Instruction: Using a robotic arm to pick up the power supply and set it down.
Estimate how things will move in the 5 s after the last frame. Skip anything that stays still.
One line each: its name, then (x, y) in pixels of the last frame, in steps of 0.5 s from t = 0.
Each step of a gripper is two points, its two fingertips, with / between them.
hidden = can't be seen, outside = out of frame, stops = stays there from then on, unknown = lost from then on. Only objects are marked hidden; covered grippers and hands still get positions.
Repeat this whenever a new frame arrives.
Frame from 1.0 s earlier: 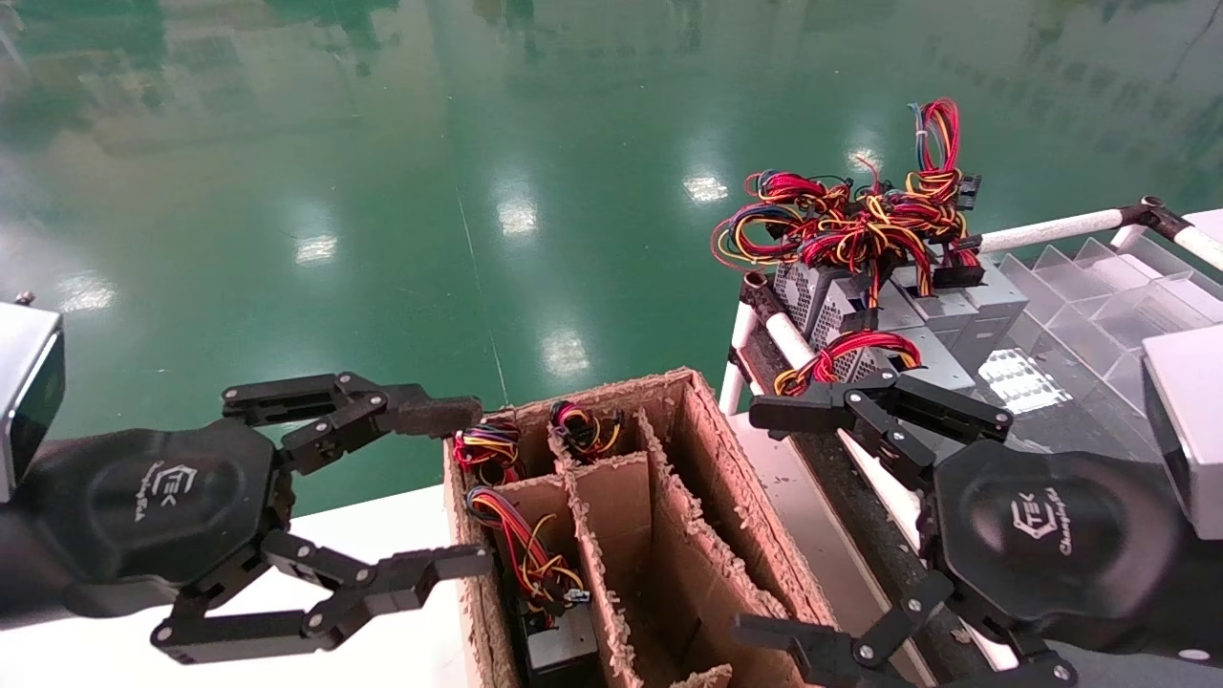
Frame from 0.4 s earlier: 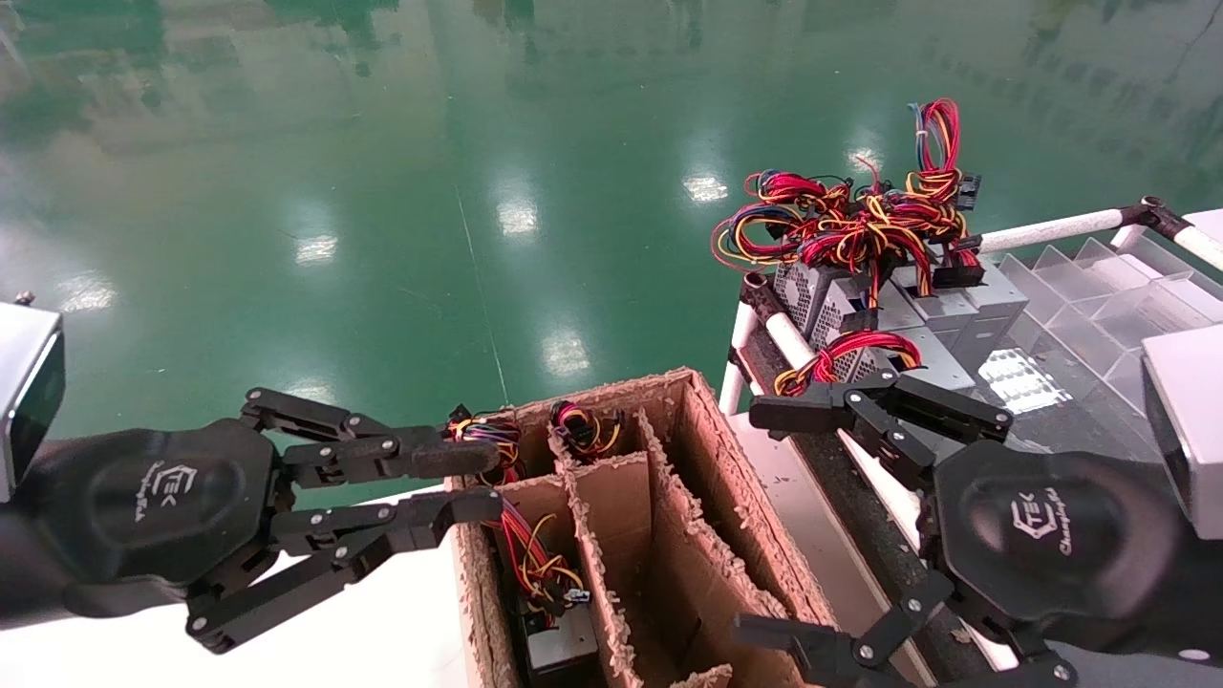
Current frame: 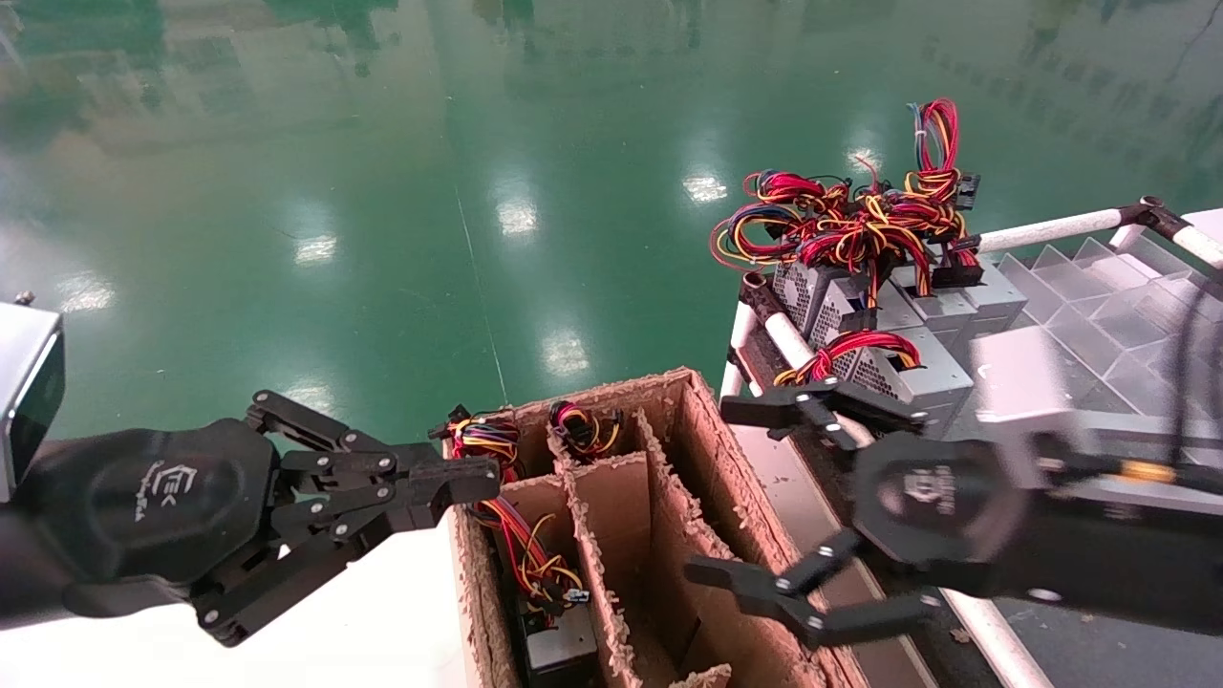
gray power supply with colored cables: (547, 606) (547, 606) (547, 606) (547, 606) (547, 606) (547, 606) (547, 596) (549, 524) (634, 363) (820, 276) (1074, 345)
robot's left gripper: (501, 490)/(500, 467) (501, 483)/(501, 472) (499, 499)/(499, 458) (488, 542)/(487, 423) (466, 582)/(468, 397) (458, 594)/(462, 391) stops
robot's right gripper: (698, 575)/(720, 445) (642, 586)/(669, 477) (523, 587)/(561, 493) (478, 589)/(518, 503) (466, 584)/(501, 515) (475, 564)/(494, 528) (488, 538)/(493, 528) (496, 441)/(500, 435) (572, 221)/(576, 215) outside outside

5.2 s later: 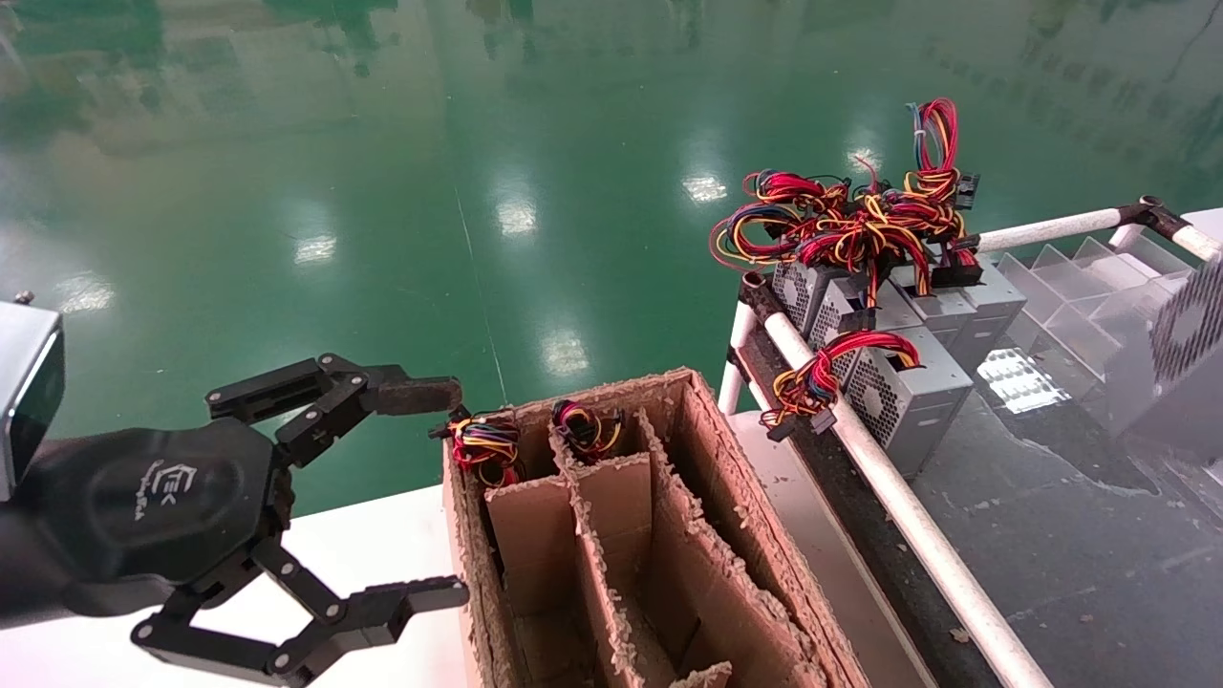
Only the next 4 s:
gray power supply with colored cables: (1175, 373) (1064, 426) (998, 397) (980, 379) (971, 367) stops
robot's right gripper: outside (1160, 267)/(1166, 262) (1018, 267)/(1022, 263) (959, 244)/(964, 240) (945, 241)/(950, 238) (963, 257)/(975, 248) (999, 180)/(1038, 152) (940, 218)/(992, 162) (863, 310)/(907, 227)

